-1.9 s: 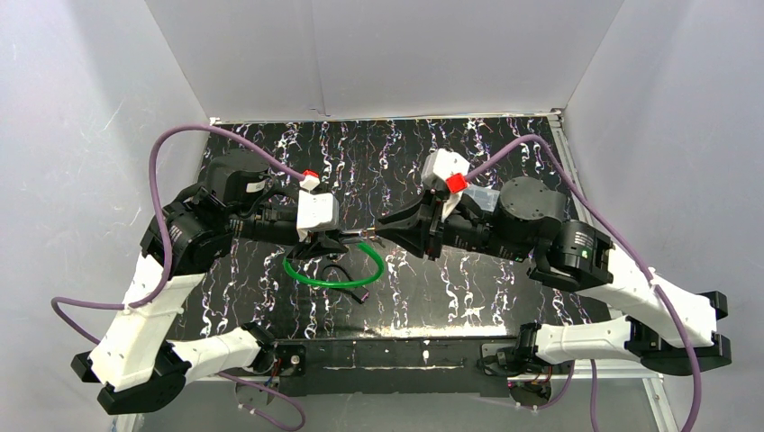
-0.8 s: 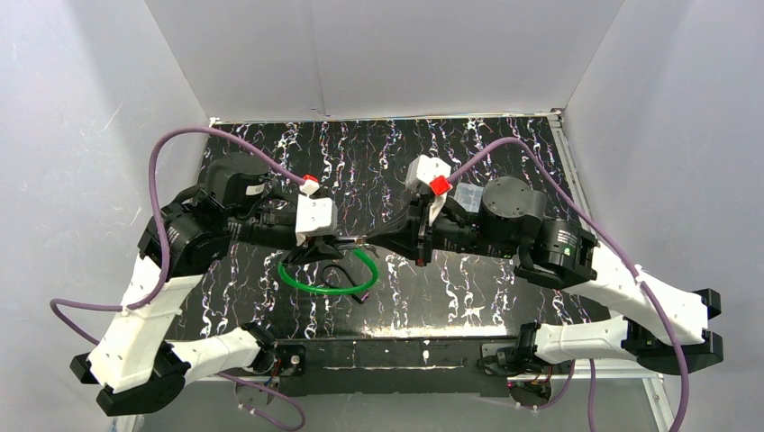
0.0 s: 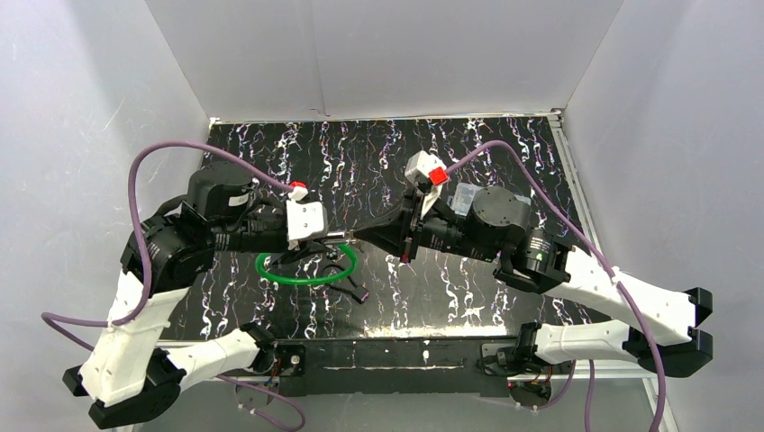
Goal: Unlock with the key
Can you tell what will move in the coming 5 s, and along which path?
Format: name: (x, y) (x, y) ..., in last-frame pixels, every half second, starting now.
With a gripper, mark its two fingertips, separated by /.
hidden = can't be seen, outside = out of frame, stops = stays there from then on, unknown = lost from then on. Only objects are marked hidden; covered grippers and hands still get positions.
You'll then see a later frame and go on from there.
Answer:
green cable lock: (307, 259) (314, 267) (322, 274) (335, 268) (352, 256) (346, 241) (333, 244) (324, 250) (310, 253) (322, 255) (315, 259)
cable lock key: (350, 235) (356, 242) (363, 248) (359, 237) (355, 230) (360, 221) (364, 225) (363, 228) (367, 226) (370, 225) (363, 228)
left gripper: (327, 248)/(328, 235) (334, 255)/(334, 240) (341, 262)/(339, 245) (344, 256)/(341, 238) (346, 250)/(344, 232) (346, 233)/(346, 220) (341, 236)/(340, 223) (340, 241)/(337, 226) (343, 242)/(338, 223) stops
right gripper: (352, 235)/(352, 232) (359, 241)/(359, 237) (366, 247)/(366, 243) (362, 237)/(363, 232) (356, 234)/(357, 224) (371, 279)/(376, 258) (375, 266)/(381, 241) (369, 266)/(374, 247) (362, 257)/(365, 247) (361, 268)/(372, 248) (358, 266)/(363, 255)

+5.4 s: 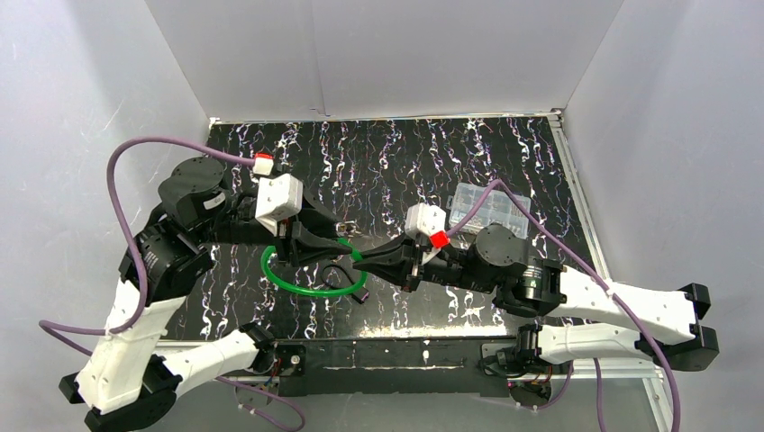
left gripper: (350, 249)/(341, 223) (348, 251)/(339, 226) (343, 253)/(334, 231) (345, 251)/(334, 228) (344, 252)/(334, 230) (342, 254)/(333, 232) (340, 255)/(332, 235) stops
right gripper: (353, 265)/(358, 254) (353, 265)/(358, 255) (354, 265)/(360, 254) (352, 263)/(358, 252) (350, 265)/(356, 254) (350, 264)/(356, 253) (351, 254)/(356, 241) (352, 243)/(356, 228) (350, 237)/(354, 221) (344, 240)/(348, 226) (347, 241)/(350, 219)

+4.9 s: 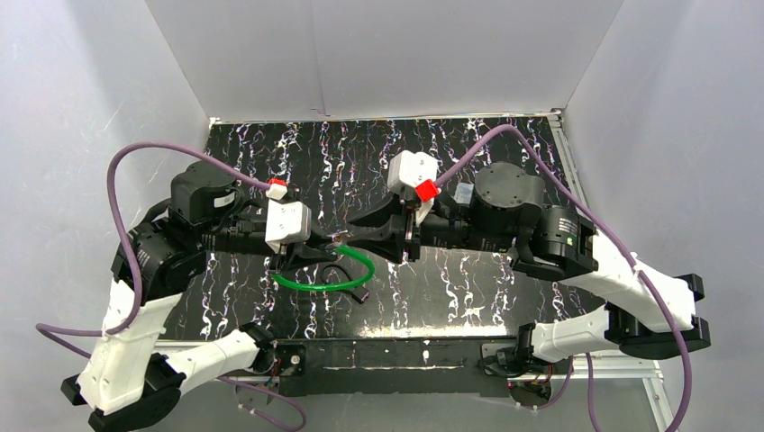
green cable lock: (323, 265) (322, 265) (317, 265) (309, 267) (294, 256) (284, 233) (300, 205) (306, 206) (322, 220) (338, 234) (323, 244)
cable lock key: (341, 237) (342, 238) (339, 238) (337, 239) (333, 236) (332, 227) (336, 213) (338, 214) (340, 216) stops
left gripper: (337, 257)/(332, 240) (338, 257)/(333, 240) (337, 257)/(331, 240) (334, 259)/(329, 241) (323, 251)/(321, 236) (314, 228)/(314, 224) (317, 202)/(320, 217) (321, 204)/(322, 216) (328, 214)/(328, 215) (335, 225)/(334, 214) (336, 227)/(335, 214)
right gripper: (346, 242)/(349, 221) (348, 239)/(351, 220) (342, 238)/(343, 233) (340, 240)/(340, 235) (335, 236)/(335, 232) (334, 228)/(334, 225) (340, 215)/(340, 211) (343, 221)/(344, 211) (352, 234)/(356, 210) (361, 247)/(368, 209) (352, 242)/(357, 227)

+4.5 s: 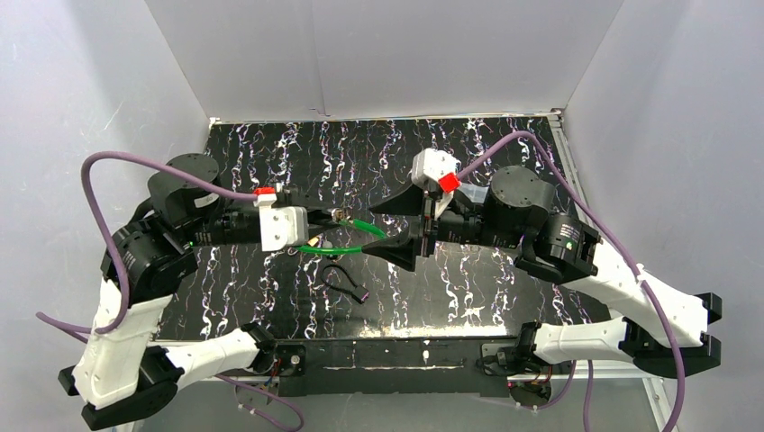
green cable lock: (339, 235) (322, 244) (335, 240) (345, 222) (371, 201) (381, 214) (379, 228) (378, 233) (379, 229) stops
cable lock key: (343, 217) (345, 214) (355, 205) (360, 175) (372, 134) (384, 151) (384, 168) (389, 183) (376, 184) (365, 181) (365, 181)
left gripper: (335, 226)/(334, 214) (337, 227)/(335, 214) (345, 219)/(344, 204) (349, 194)/(348, 178) (361, 161)/(364, 146) (371, 179)/(378, 166) (369, 194)/(379, 181) (366, 194)/(386, 176) (334, 191)/(355, 179) (297, 208)/(319, 203) (292, 225)/(315, 222)
right gripper: (362, 248)/(369, 209) (351, 241)/(356, 228) (369, 244)/(374, 233) (386, 239)/(391, 230) (409, 216)/(416, 209) (413, 218)/(420, 211) (417, 219)/(425, 213) (417, 221)/(425, 216) (419, 213)/(429, 210) (428, 220)/(441, 222) (442, 257)/(459, 264)

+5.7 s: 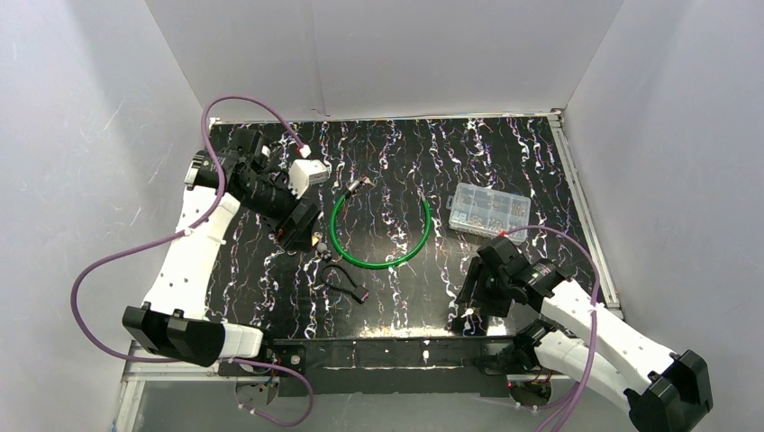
small silver keys: (474, 313) (474, 313) (474, 313) (473, 312) (472, 312) (472, 313) (459, 296) (436, 265) (411, 233) (389, 225) (380, 227)
left gripper: (286, 248)/(310, 247) (286, 248)/(310, 247) (286, 248)/(310, 247) (286, 250)/(310, 248) (286, 251)/(310, 248) (285, 251)/(308, 249) (303, 258)/(321, 248) (336, 268)/(344, 246) (366, 266)/(367, 235) (373, 248)/(379, 208) (372, 243)/(378, 210)
right gripper: (460, 306)/(483, 319) (461, 309)/(481, 321) (466, 312)/(475, 317) (468, 308)/(474, 311) (467, 307)/(473, 310) (467, 308)/(473, 310) (457, 292)/(460, 292) (437, 262)/(438, 260) (414, 231)/(414, 228) (392, 224)/(392, 221) (383, 225)/(383, 222)

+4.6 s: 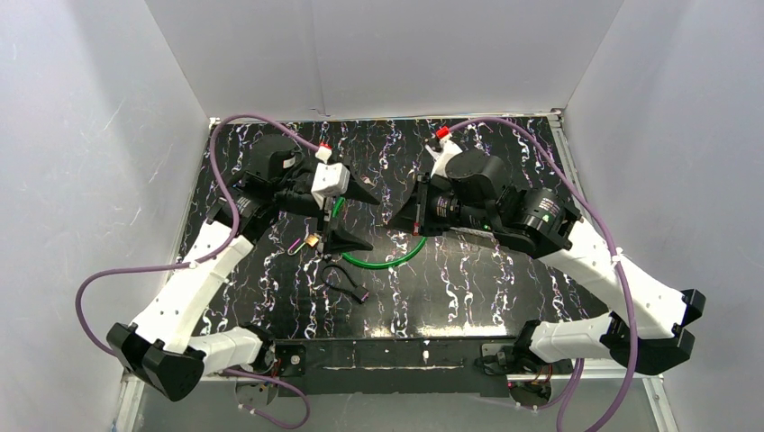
small silver keys: (384, 228) (378, 226) (374, 224) (372, 225) (366, 228) (360, 237) (357, 245) (357, 247) (358, 252) (378, 261) (406, 271)
left gripper: (372, 247)/(381, 203) (372, 242)/(376, 213) (371, 236)/(372, 222) (368, 231)/(369, 225) (362, 229)/(362, 226) (357, 241)/(357, 238) (355, 247)/(356, 243) (354, 248)/(355, 245) (352, 252)/(354, 230) (348, 258)/(347, 233) (342, 263)/(339, 247)
right gripper: (387, 227)/(387, 223) (382, 225)/(382, 222) (377, 223)/(377, 221) (376, 224)/(376, 222) (382, 222)/(383, 218) (377, 220)/(388, 204) (361, 237)/(367, 225) (356, 243)/(358, 237) (357, 248)/(358, 245) (376, 256)/(377, 253) (402, 264)/(403, 262)

